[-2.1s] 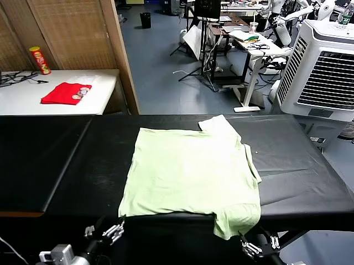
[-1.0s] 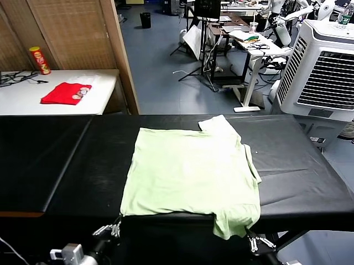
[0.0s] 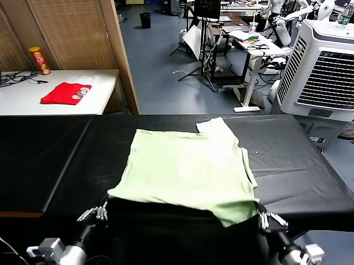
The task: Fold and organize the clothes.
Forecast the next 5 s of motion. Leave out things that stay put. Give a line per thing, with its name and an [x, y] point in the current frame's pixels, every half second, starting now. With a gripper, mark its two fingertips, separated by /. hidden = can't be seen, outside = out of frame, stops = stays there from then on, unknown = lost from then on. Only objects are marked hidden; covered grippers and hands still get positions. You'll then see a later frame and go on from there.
light green shirt: [189, 170] [187, 159] [186, 158] [186, 158] [186, 158] [186, 158] [183, 162] [180, 170] [178, 175] stops
robot's left gripper: [109, 195]/[111, 195] [112, 185]/[114, 185] [115, 172]/[117, 172] [109, 172]/[123, 173] [112, 186]/[132, 186] [121, 189]/[127, 189] [116, 191]/[118, 191] [109, 204]/[111, 204] [99, 211]/[112, 212] [98, 189]/[122, 190] [108, 153]/[128, 153]
robot's right gripper: [256, 190]/[254, 191] [250, 161]/[248, 161] [240, 160]/[239, 161] [252, 165]/[234, 168] [252, 181]/[234, 184] [245, 184]/[237, 185] [242, 188]/[241, 188] [244, 196]/[242, 197] [253, 204]/[233, 210] [257, 171]/[235, 174] [246, 139]/[228, 140]

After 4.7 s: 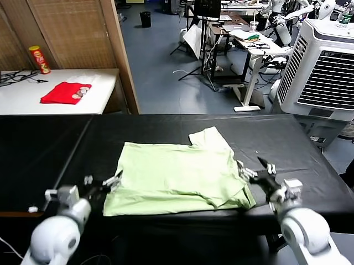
light green shirt: [178, 176] [178, 176] [178, 176] [178, 176] [178, 176] [178, 179] [178, 182] [175, 189] [174, 192] stops
robot's left gripper: [103, 172]/[125, 172] [115, 148]/[134, 148] [121, 142]/[139, 141] [123, 147]/[136, 146] [130, 146]/[132, 146] [123, 144]/[124, 144] [115, 159]/[117, 159] [111, 170]/[113, 170] [106, 180]/[108, 180] [106, 193]/[108, 193] [96, 181]/[118, 183]
robot's right gripper: [256, 152]/[236, 154] [240, 133]/[222, 134] [229, 130]/[212, 130] [222, 132]/[212, 132] [217, 130]/[215, 130] [228, 131]/[227, 131] [236, 152]/[235, 152] [233, 168]/[232, 168] [236, 173]/[235, 173] [236, 177]/[232, 178] [252, 157]/[232, 160]

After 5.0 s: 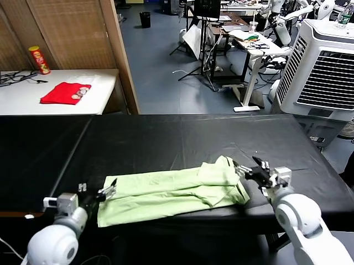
light green shirt: [173, 194] [173, 194] [171, 191] [171, 188] [172, 186] [172, 185] [173, 185] [152, 183] [149, 181] [152, 180] [154, 179]
robot's left gripper: [96, 181]/[118, 183] [102, 179]/[122, 178] [112, 178]/[114, 178] [116, 165]/[118, 165] [101, 161]/[119, 163] [99, 181]/[119, 180] [113, 183]/[120, 183] [102, 180]/[104, 180] [74, 167]/[76, 168] [138, 173]/[140, 173] [167, 172]/[170, 173]
robot's right gripper: [252, 157]/[232, 160] [227, 155]/[213, 157] [222, 157]/[221, 157] [229, 160]/[227, 160] [240, 160]/[221, 161] [236, 160]/[216, 162] [237, 161]/[217, 163] [240, 160]/[220, 161] [242, 163]/[221, 164] [252, 169]/[231, 169] [249, 170]/[228, 171]

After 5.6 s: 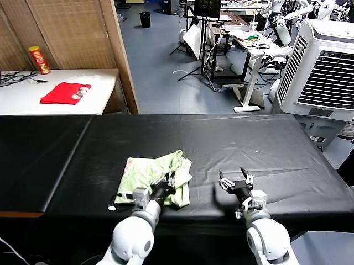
light green shirt: [155, 179] [155, 181] [155, 181] [155, 181] [155, 181] [144, 179] [100, 172] [85, 169] [100, 172] [110, 175] [112, 177]
robot's left gripper: [176, 171]/[178, 171] [161, 164]/[182, 164] [113, 169]/[134, 168] [116, 175]/[135, 172] [122, 179]/[134, 174] [125, 176]/[127, 175] [85, 164]/[87, 164] [36, 140]/[39, 140] [97, 154]/[99, 155] [138, 166]/[149, 168] [116, 163]/[139, 167]
robot's right gripper: [241, 169]/[220, 171] [223, 165]/[203, 169] [190, 165]/[172, 174] [195, 163]/[176, 170] [204, 160]/[183, 166] [209, 160]/[188, 166] [217, 162]/[197, 167] [214, 163]/[193, 168] [221, 165]/[200, 169] [212, 168]/[192, 172] [173, 167]/[155, 169]

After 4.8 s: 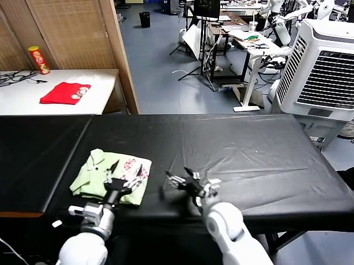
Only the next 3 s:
light green shirt: [112, 177] [112, 177] [119, 174] [140, 170] [155, 168] stops
plastic water bottle with green label: [346, 15] [346, 15] [346, 15] [346, 15] [346, 15] [346, 15] [329, 14]
robot's left gripper: [128, 163]/[151, 168] [104, 168]/[129, 171] [95, 171]/[120, 172] [92, 173]/[116, 174] [93, 180]/[117, 181] [94, 202]/[118, 203] [91, 217]/[117, 217]
robot's right gripper: [190, 169]/[172, 172] [156, 166]/[139, 166] [148, 165]/[143, 164] [169, 154]/[168, 155] [208, 150]/[197, 162] [253, 182]/[230, 188] [261, 212]/[237, 213]

